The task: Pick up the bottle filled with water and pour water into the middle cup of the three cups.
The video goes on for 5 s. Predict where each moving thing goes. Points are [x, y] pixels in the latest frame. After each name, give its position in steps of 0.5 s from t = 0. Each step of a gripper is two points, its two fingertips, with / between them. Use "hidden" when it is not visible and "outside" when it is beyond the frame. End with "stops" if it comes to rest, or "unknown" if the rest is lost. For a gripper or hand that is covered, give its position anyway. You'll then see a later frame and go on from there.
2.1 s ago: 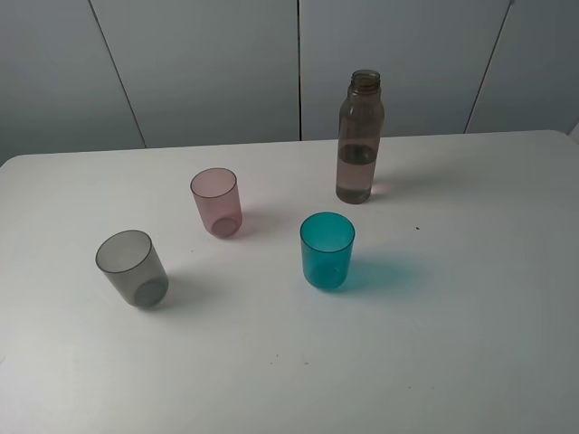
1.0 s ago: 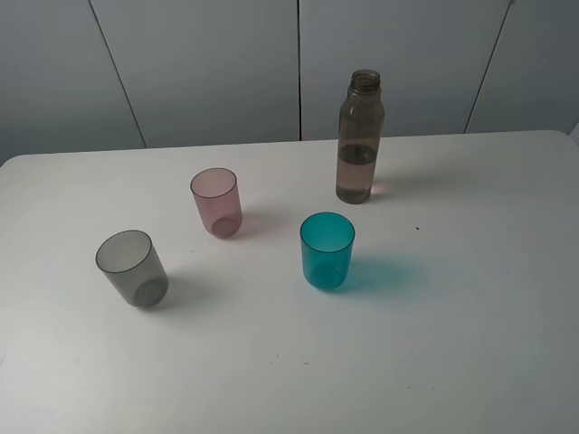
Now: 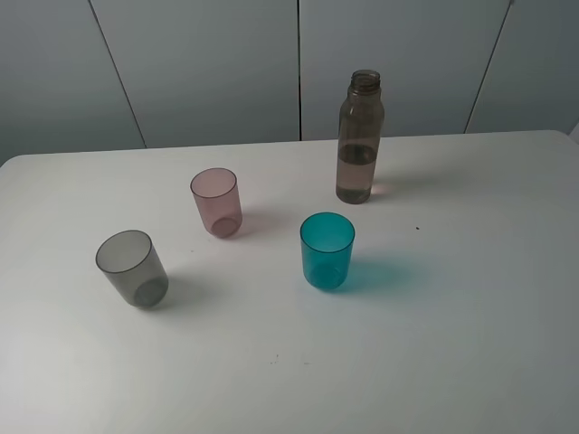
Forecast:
black robot gripper: outside outside outside [407, 105]/[437, 86] [359, 155]/[394, 136] [341, 166]/[383, 145] [331, 165]/[380, 145] [328, 159]/[380, 143] [325, 155]/[379, 141] [323, 151]/[379, 139] [322, 148]/[378, 136]

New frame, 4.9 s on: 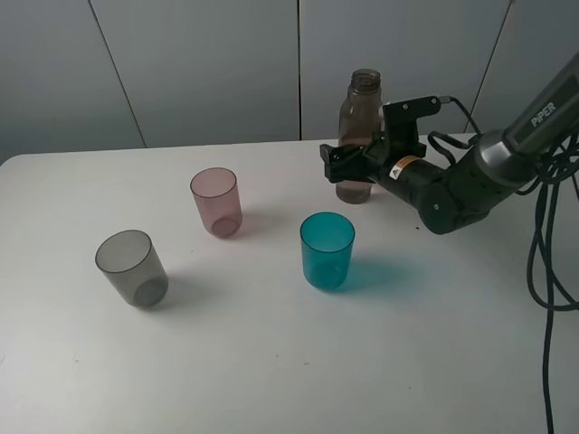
brown translucent bottle: [359, 137] [359, 137] [359, 137] [359, 136] [359, 135] [357, 132] [346, 104] [297, 86] [276, 101] [275, 104] [282, 107]
black robot gripper: [321, 148]/[378, 137] [324, 145]/[379, 135] [326, 142]/[378, 135] [328, 140]/[377, 135] [330, 138]/[375, 134] [327, 138]/[372, 131] [318, 115]/[361, 101] [275, 105]/[311, 79] [260, 125]/[288, 82] [271, 141]/[289, 77] [283, 141]/[289, 76]

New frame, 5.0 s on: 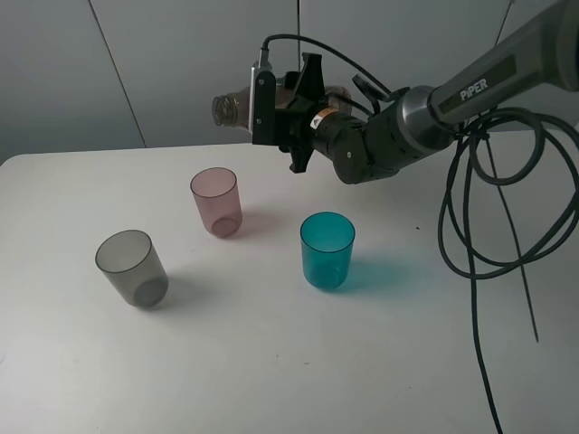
brown translucent bottle: [282, 107] [284, 108] [285, 108] [285, 106] [285, 104] [280, 103] [278, 100] [276, 97] [270, 92] [264, 96] [272, 92]
black robot gripper: [283, 141]/[289, 76] [290, 140]/[281, 78] [292, 139]/[278, 79] [294, 137]/[275, 79] [295, 134]/[271, 78] [293, 133]/[264, 78] [292, 129]/[258, 75] [291, 126]/[252, 74] [286, 122]/[244, 71] [277, 127]/[245, 70] [267, 118]/[273, 68]

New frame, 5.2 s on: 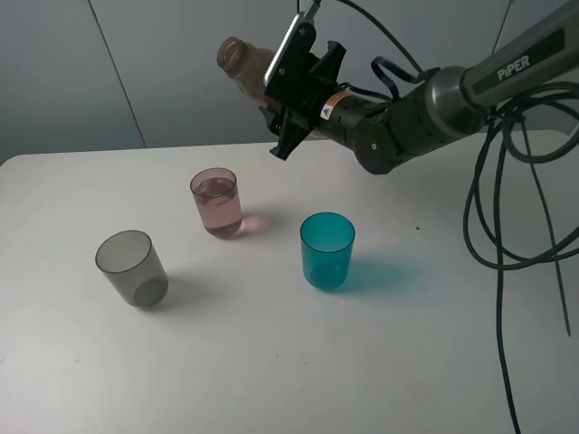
brown translucent bottle: [279, 88] [356, 86] [362, 113] [362, 121] [363, 129] stops
black robot gripper: [262, 110]/[289, 67] [326, 101]/[367, 84] [330, 121]/[373, 111] [328, 131]/[376, 119] [325, 140]/[379, 126] [338, 159]/[391, 145] [378, 142]/[423, 130] outside outside outside outside

